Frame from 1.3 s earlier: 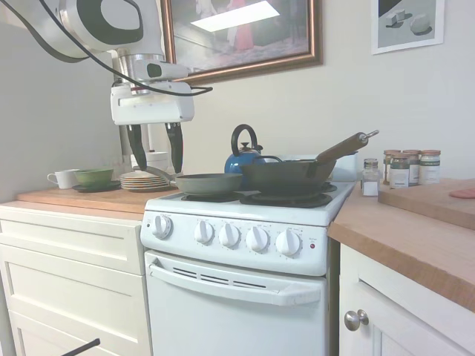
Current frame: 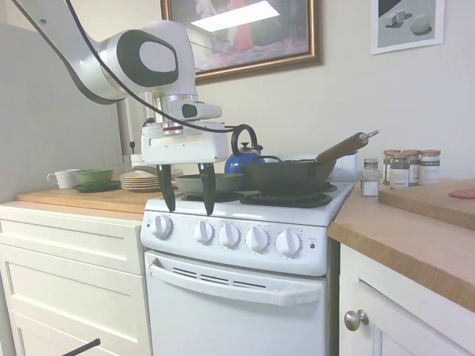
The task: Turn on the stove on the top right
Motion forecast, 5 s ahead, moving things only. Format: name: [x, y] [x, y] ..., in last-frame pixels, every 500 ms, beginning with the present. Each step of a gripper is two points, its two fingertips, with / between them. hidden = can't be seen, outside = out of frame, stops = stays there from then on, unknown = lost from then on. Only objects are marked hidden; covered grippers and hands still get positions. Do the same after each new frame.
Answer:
gripper: [204, 209]/[174, 207] [218, 217]/[187, 215] [223, 221]/[205, 220] [229, 222]/[221, 222] [236, 223]/[235, 223] [247, 227]/[247, 227] [250, 229]/[250, 229] [251, 226]/[251, 226] [255, 219]/[255, 219] [258, 231]/[258, 231] [258, 232]/[258, 232]

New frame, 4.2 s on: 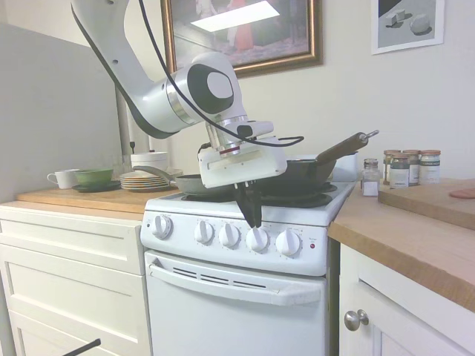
gripper: [255, 223]/[255, 223] [259, 233]/[259, 233] [257, 232]/[257, 232] [253, 229]/[253, 229] [244, 232]/[244, 232] [247, 237]/[247, 237] [247, 241]/[247, 241] [248, 243]/[248, 243] [249, 247]/[249, 247] [243, 239]/[243, 239] [234, 220]/[234, 220]

